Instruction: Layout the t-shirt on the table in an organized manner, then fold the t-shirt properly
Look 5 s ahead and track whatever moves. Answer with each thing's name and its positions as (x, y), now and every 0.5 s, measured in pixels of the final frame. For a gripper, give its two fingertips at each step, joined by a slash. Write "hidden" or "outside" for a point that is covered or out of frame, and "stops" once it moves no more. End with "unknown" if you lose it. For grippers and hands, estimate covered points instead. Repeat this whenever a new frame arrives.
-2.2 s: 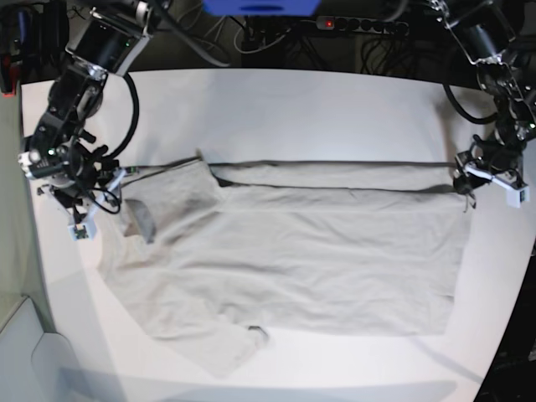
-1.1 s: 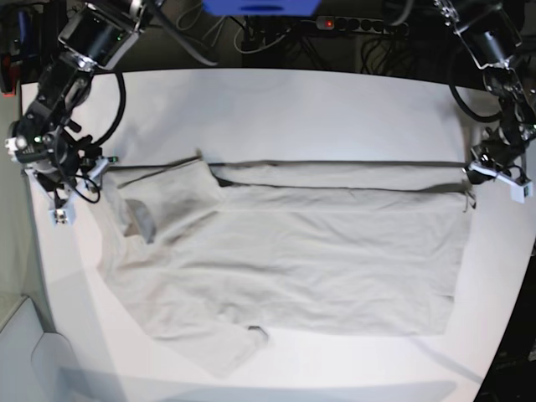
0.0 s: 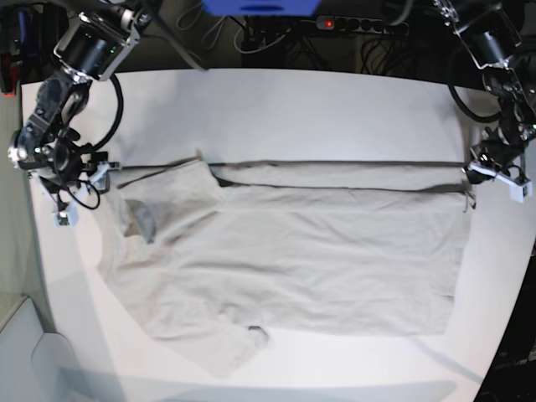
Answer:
light grey t-shirt: (277, 252) (277, 252) (271, 243) (264, 236) (266, 243) (267, 250) (260, 247) (258, 221) (260, 193) (258, 182) (257, 181)
robot's left gripper: (473, 182)/(472, 182) (473, 182)/(472, 182) (471, 177)/(470, 177) (477, 161)/(476, 161) (484, 221)/(483, 221) (478, 220)/(477, 221) (492, 225)/(491, 225) (486, 163)/(485, 163) (472, 123)/(471, 123) (471, 107)/(470, 107) (478, 104)/(463, 109)
robot's right gripper: (108, 188)/(83, 189) (112, 184)/(95, 185) (97, 172)/(95, 172) (76, 149)/(74, 150) (69, 224)/(67, 224) (75, 221)/(72, 221) (58, 242)/(56, 242) (64, 170)/(61, 170) (85, 104)/(82, 105) (85, 95)/(82, 95) (86, 88)/(73, 92)

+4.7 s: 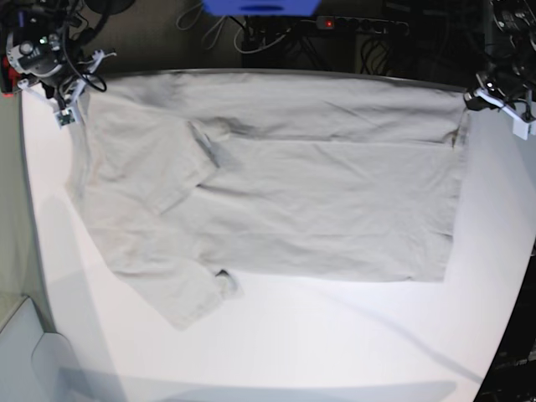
robot's left gripper: (471, 107)/(470, 107) (483, 97)/(462, 104) outside/(521, 128) (522, 228)/(498, 236) (455, 275)/(429, 276) (450, 274)/(425, 277) (454, 275)/(425, 278) (453, 261)/(423, 269) (447, 258)/(428, 263) (428, 264)/(427, 264) (440, 272)/(439, 272)
robot's right gripper: (81, 90)/(79, 91) (72, 84)/(54, 88) (43, 112)/(25, 116) (54, 221)/(29, 228) (114, 270)/(93, 274) (125, 260)/(106, 262) (116, 255)/(115, 255) (117, 255)/(115, 255) (116, 254)/(115, 255) (115, 256)/(113, 256) (91, 264)/(90, 265)

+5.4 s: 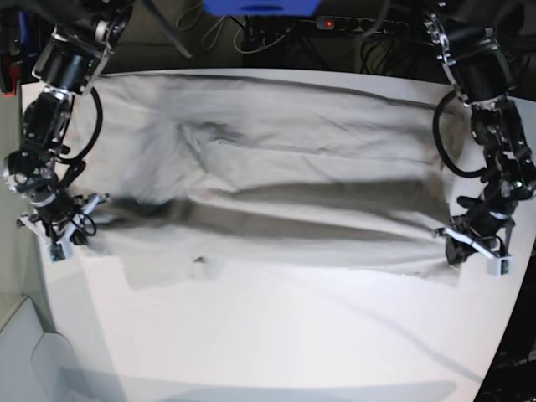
light grey t-shirt: (261, 176) (259, 161) (256, 147) (254, 132) (254, 131) (254, 130) (255, 129) (255, 129) (251, 127) stops
robot's left gripper: (450, 263)/(449, 263) (464, 227)/(463, 227) (466, 191)/(465, 191) (470, 164)/(469, 164) (464, 146)/(463, 146) (465, 140)/(456, 145) (474, 143)/(450, 153) (445, 149)/(442, 149) (443, 144)/(440, 145) stops
robot's right gripper: (84, 243)/(83, 243) (73, 217)/(72, 217) (77, 167)/(75, 168) (78, 156)/(77, 157) (82, 148)/(80, 148) (91, 128)/(89, 129) (91, 128)/(89, 128) (91, 130)/(89, 131) (82, 136)/(81, 137) (59, 149)/(33, 157) (114, 205)/(87, 217)

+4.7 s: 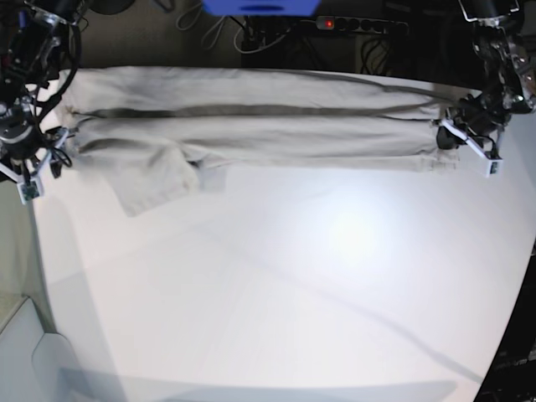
light grey t-shirt: (249, 126) (249, 126) (249, 126) (249, 125) (247, 122) (246, 125) (245, 141) (201, 141) (193, 139) stops
robot's left gripper: (442, 143)/(440, 143) (438, 144)/(435, 144) (438, 144)/(435, 144) (438, 142)/(435, 142) (438, 143)/(435, 143) (443, 142)/(440, 143) (425, 186)/(422, 185) (287, 188)/(284, 187) (224, 165)/(221, 164) (232, 170)/(217, 166) (245, 195)/(229, 190)
robot's right gripper: (58, 175)/(32, 183) (127, 209)/(102, 220) (141, 205)/(121, 212) (110, 210)/(109, 211) (75, 154)/(74, 155) (91, 124)/(90, 125) (105, 126)/(104, 127) stops

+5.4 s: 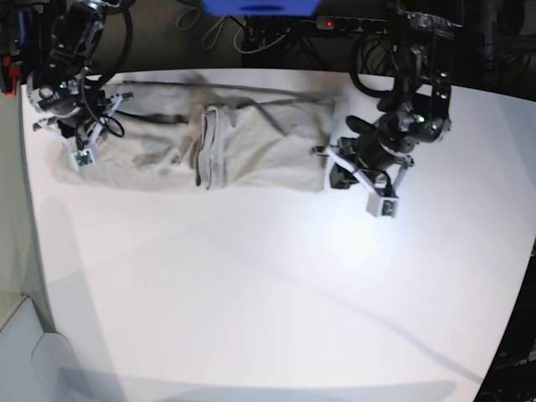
robot's left gripper: (331, 184)/(331, 184) (351, 166)/(351, 166) (352, 165)/(351, 165) (350, 162)/(350, 162) (350, 162)/(350, 162) (350, 162)/(350, 162) (350, 162)/(349, 162) (350, 162)/(349, 162) (351, 159)/(350, 159) (382, 173)/(382, 173) (411, 153)/(411, 153)
robot's right gripper: (104, 127)/(95, 129) (78, 136)/(50, 142) (79, 129)/(50, 130) (88, 134)/(59, 134) (77, 146)/(46, 146) (81, 146)/(45, 146) (87, 145)/(53, 145) (82, 149)/(48, 150) (98, 153)/(67, 152) (81, 153)/(78, 153) (74, 174)/(70, 175)

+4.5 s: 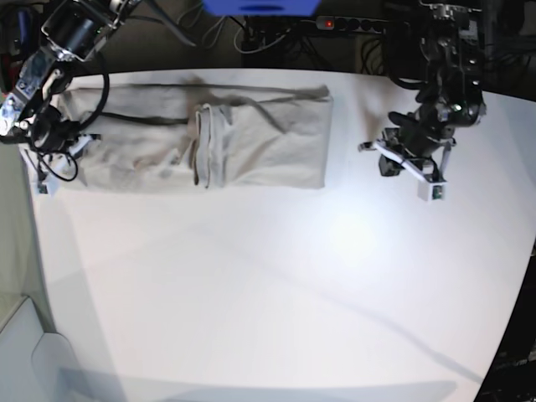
light grey t-shirt: (187, 137) (186, 140) (219, 139) (234, 142) (236, 142) (237, 147) (240, 147) (243, 147) (247, 146) (252, 146) (258, 147)
robot's left gripper: (382, 173)/(382, 173) (411, 153)/(411, 153) (414, 148)/(414, 148) (379, 140)/(378, 140) (336, 147)/(336, 147) (307, 155)/(307, 155) (304, 157)/(303, 157) (312, 149)/(312, 149) (385, 140)/(385, 140) (424, 132)/(424, 132) (424, 126)/(423, 126)
robot's right gripper: (81, 153)/(78, 153) (74, 174)/(70, 175) (162, 169)/(159, 170) (183, 192)/(179, 194) (184, 198)/(180, 200) (234, 188)/(230, 190) (281, 161)/(278, 164) (283, 155)/(280, 158) (285, 146)/(282, 148) (307, 148)/(304, 151) (309, 142)/(299, 154)

